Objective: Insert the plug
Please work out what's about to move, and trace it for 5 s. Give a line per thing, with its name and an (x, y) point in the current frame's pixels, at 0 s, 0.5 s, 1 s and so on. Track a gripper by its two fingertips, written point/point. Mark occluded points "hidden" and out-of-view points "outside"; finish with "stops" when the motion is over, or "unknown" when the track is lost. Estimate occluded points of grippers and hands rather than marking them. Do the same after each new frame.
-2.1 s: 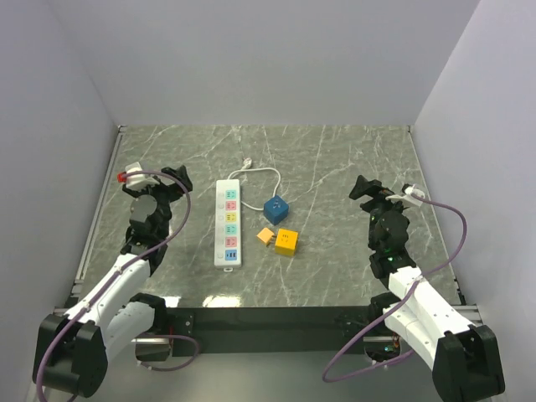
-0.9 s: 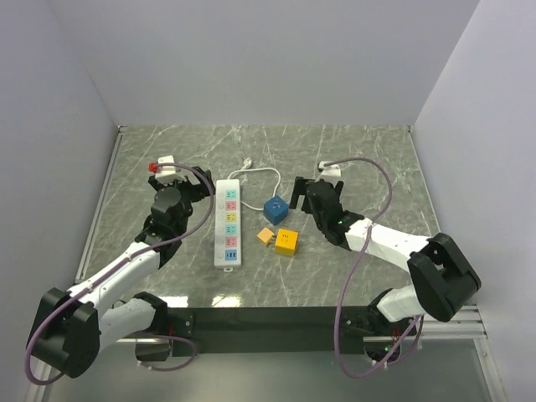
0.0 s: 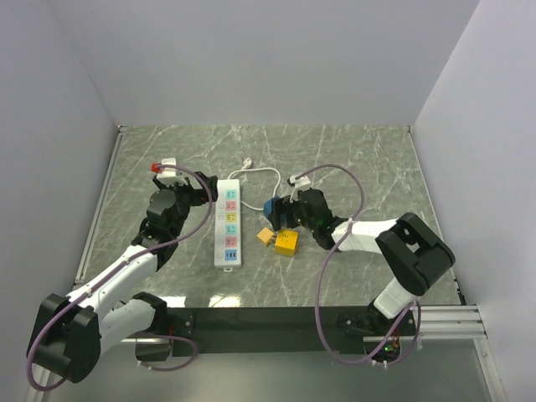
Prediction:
blue cube plug adapter: (276, 209) (275, 208) (271, 210) (267, 215) (263, 223) (262, 229) (264, 226) (262, 214) (258, 197) (267, 198) (273, 204)
robot's left gripper: (188, 178)/(215, 176) (192, 178)/(218, 178) (208, 181)/(232, 188) (236, 194)/(249, 217) (252, 206)/(261, 233) (261, 214)/(268, 237) (265, 218)/(270, 236) (255, 204)/(264, 217) (254, 187)/(261, 194) (262, 188)/(266, 193) (269, 196)/(271, 198)
robot's right gripper: (268, 216)/(290, 208) (270, 214)/(286, 208) (263, 211)/(277, 201) (265, 220)/(272, 206) (266, 237)/(266, 220) (265, 240)/(264, 223) (267, 239)/(268, 222) (270, 223)/(280, 200) (269, 221)/(285, 199) (259, 220)/(277, 199) (253, 223)/(273, 203)

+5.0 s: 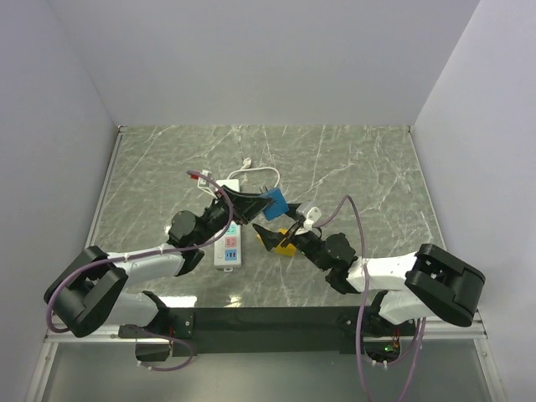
robot's left gripper: (269, 196)/(272, 198) (265, 195)/(268, 197) (265, 197)/(268, 199) (267, 199)/(270, 200) (268, 200)/(270, 201) (267, 203)/(269, 204) (271, 206)/(272, 204) (270, 205)/(270, 205) (271, 209)/(272, 208) stops
robot's right gripper: (253, 223)/(273, 202) (254, 220)/(275, 201) (256, 218)/(277, 199) (256, 216)/(274, 199) (258, 215)/(276, 199) (258, 217)/(276, 200) (262, 217)/(280, 202) (259, 217)/(282, 197) (260, 215)/(284, 194) (260, 217)/(283, 195) (264, 218)/(288, 195)

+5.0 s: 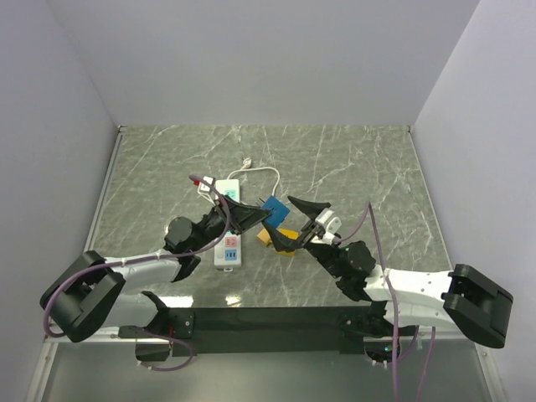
blue cube plug adapter: (275, 212) (272, 212) (274, 214) (277, 215) (280, 216) (272, 214) (239, 222) (237, 230) hidden hidden hidden
robot's left gripper: (269, 209)/(269, 210) (267, 209)/(267, 212) (270, 210)/(269, 214) (273, 213)/(271, 216) (270, 209)/(271, 214) (229, 191)/(241, 197) (197, 206)/(216, 205) (194, 209)/(213, 208) (192, 210)/(210, 210) (190, 212)/(208, 211) (179, 217)/(198, 210)
robot's right gripper: (264, 218)/(288, 195) (265, 222)/(288, 195) (260, 220)/(283, 193) (266, 221)/(283, 201) (272, 223)/(288, 204) (268, 223)/(283, 204) (243, 237)/(252, 216) (244, 245)/(250, 224) (243, 244)/(245, 224) (243, 244)/(245, 224) (237, 248)/(237, 228)

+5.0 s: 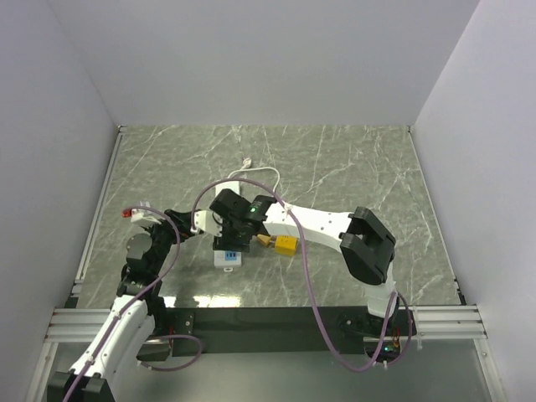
robot's left gripper: (180, 216)/(199, 210) (173, 217)/(192, 208) (168, 219)/(187, 207) (170, 218)/(189, 207) (171, 218)/(190, 207) (170, 220)/(189, 208) (167, 220)/(187, 208) (165, 223)/(185, 210) (163, 225)/(183, 211) (160, 228)/(180, 214) (157, 232)/(177, 216)

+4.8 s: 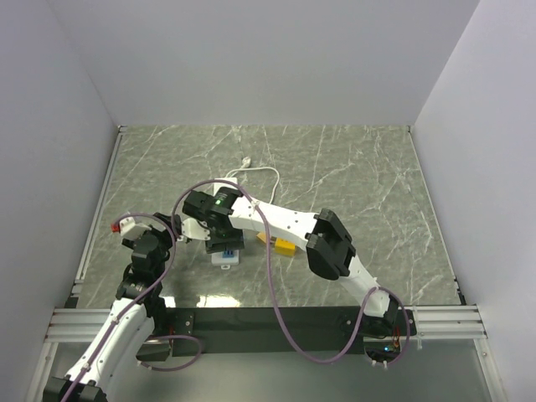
blue cube plug adapter: (231, 237) (230, 236) (229, 234) hidden hidden (240, 225) (242, 226) (244, 228) (245, 229) (249, 229) (252, 231)
robot's left gripper: (157, 231)/(177, 215) (155, 233)/(176, 217) (154, 231)/(175, 215) (161, 223)/(181, 210) (175, 217)/(195, 208) (205, 209)/(221, 215) (221, 217)/(230, 230) (229, 219)/(236, 232) (233, 219)/(237, 229) (237, 219)/(240, 230) (242, 220)/(245, 230)
robot's right gripper: (240, 247)/(237, 227) (240, 243)/(236, 224) (237, 241)/(234, 221) (234, 238)/(232, 217) (243, 230)/(247, 209) (246, 241)/(250, 220) (246, 237)/(247, 213) (246, 243)/(247, 219) (249, 244)/(250, 220) (252, 244)/(254, 220) (254, 245)/(256, 222)

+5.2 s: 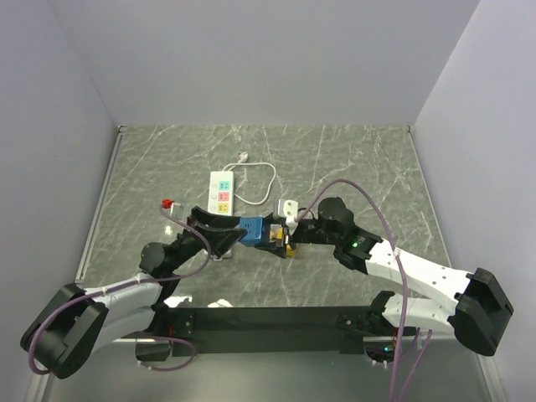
blue cube plug adapter: (254, 231) (253, 223) (251, 216) (249, 215) (250, 213) (253, 213) (257, 217) stops
robot's left gripper: (242, 219)/(246, 230) (234, 213)/(248, 221) (228, 213)/(246, 219) (235, 212)/(253, 218) (241, 210)/(255, 215) (244, 211)/(257, 214) (246, 214)/(256, 216) (246, 218)/(255, 222) stops
robot's right gripper: (254, 246)/(257, 223) (253, 238)/(259, 217) (251, 229)/(259, 209) (250, 227)/(258, 208) (251, 226)/(259, 206) (253, 225)/(262, 206) (258, 225)/(270, 202) (255, 233)/(266, 205) (254, 239)/(265, 210) (252, 237)/(262, 210) (249, 233)/(257, 210)

